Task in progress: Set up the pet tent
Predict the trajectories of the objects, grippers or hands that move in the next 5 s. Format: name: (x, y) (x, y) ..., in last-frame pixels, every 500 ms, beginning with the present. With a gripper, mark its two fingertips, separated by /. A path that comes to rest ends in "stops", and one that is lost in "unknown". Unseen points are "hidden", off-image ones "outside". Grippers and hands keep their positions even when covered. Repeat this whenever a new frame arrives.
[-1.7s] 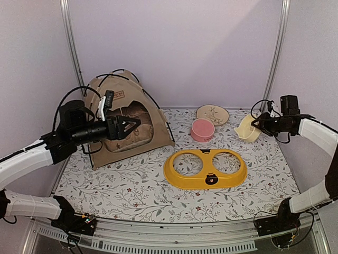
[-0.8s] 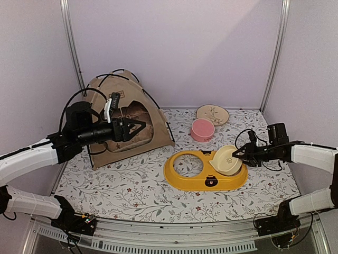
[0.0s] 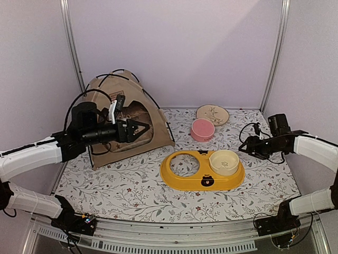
cream pet bowl: (224, 162) (224, 163) (223, 164) (223, 164) (223, 164) (235, 163) (256, 162) stops
yellow double bowl holder: (202, 170) (202, 171) (202, 171) (202, 171) (202, 171) (214, 170) (233, 170) stops
robot's left gripper: (138, 126)/(149, 127) (150, 142)/(162, 144) (156, 153)/(170, 156) (156, 156)/(170, 159) (158, 164)/(173, 168) (173, 169)/(189, 172) (197, 172)/(213, 177) (165, 152)/(183, 155) (152, 152)/(170, 155) stops
robot's right gripper: (239, 149)/(248, 153) (233, 161)/(238, 162) (233, 164)/(239, 165) (230, 157)/(234, 157) (227, 161)/(231, 161) (233, 155)/(238, 156) (225, 135)/(234, 136) (206, 121)/(219, 123) (208, 117)/(220, 122) (206, 125)/(216, 132) (203, 124)/(210, 131)

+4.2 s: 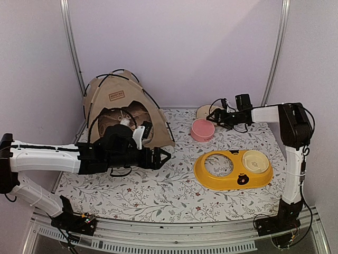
pink pet bowl: (202, 130) (200, 131) (197, 131) (192, 131) (186, 130) (184, 130) (182, 126) (186, 120) stops
robot's left gripper: (152, 153)/(170, 155) (152, 154)/(169, 156) (151, 154)/(169, 157) (152, 153)/(170, 156) (152, 153)/(170, 156) (152, 153)/(170, 156) (152, 153)/(170, 156) (150, 154)/(168, 157) (151, 151)/(169, 154) (143, 148)/(162, 151) (144, 149)/(162, 152)
robot's right gripper: (207, 118)/(217, 124) (205, 126)/(214, 132) (203, 125)/(209, 131) (199, 124)/(201, 128) (190, 124)/(193, 128) (190, 125)/(191, 129) (187, 124)/(187, 124) (191, 116)/(192, 117) (187, 109)/(195, 110) (182, 120)/(190, 118) (180, 123)/(187, 121)

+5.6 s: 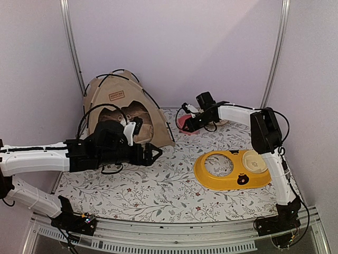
pink pet bowl: (189, 124) (190, 134) (191, 134) (194, 133) (199, 133) (207, 141) (216, 153) (222, 164) (222, 166) stops
robot's left gripper: (143, 149)/(161, 152) (142, 148)/(160, 151) (142, 148)/(160, 150) (141, 147)/(159, 149) (141, 147)/(159, 148) (139, 144)/(157, 145) (139, 140)/(156, 141) (140, 140)/(158, 141) (142, 141)/(159, 142) (142, 141)/(159, 142) (136, 136)/(153, 136)
robot's right gripper: (182, 130)/(187, 128) (183, 140)/(187, 138) (184, 139)/(186, 138) (186, 138)/(189, 136) (189, 133)/(190, 133) (195, 135)/(196, 135) (203, 147)/(205, 147) (209, 162)/(210, 162) (208, 167)/(210, 166) (204, 163)/(213, 161) (205, 150)/(224, 148)

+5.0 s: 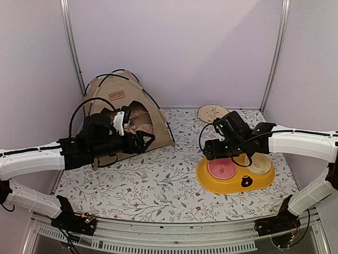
robot's left gripper: (137, 137)/(154, 137) (114, 126)/(131, 124) (84, 117)/(102, 115) (69, 138)/(88, 133) (63, 147)/(81, 141) (70, 137)/(89, 135) (73, 129)/(92, 128) stops
robot's right gripper: (204, 152)/(222, 150) (233, 134)/(252, 138) (263, 132)/(280, 138) (262, 133)/(279, 137) (259, 130)/(276, 131) stops

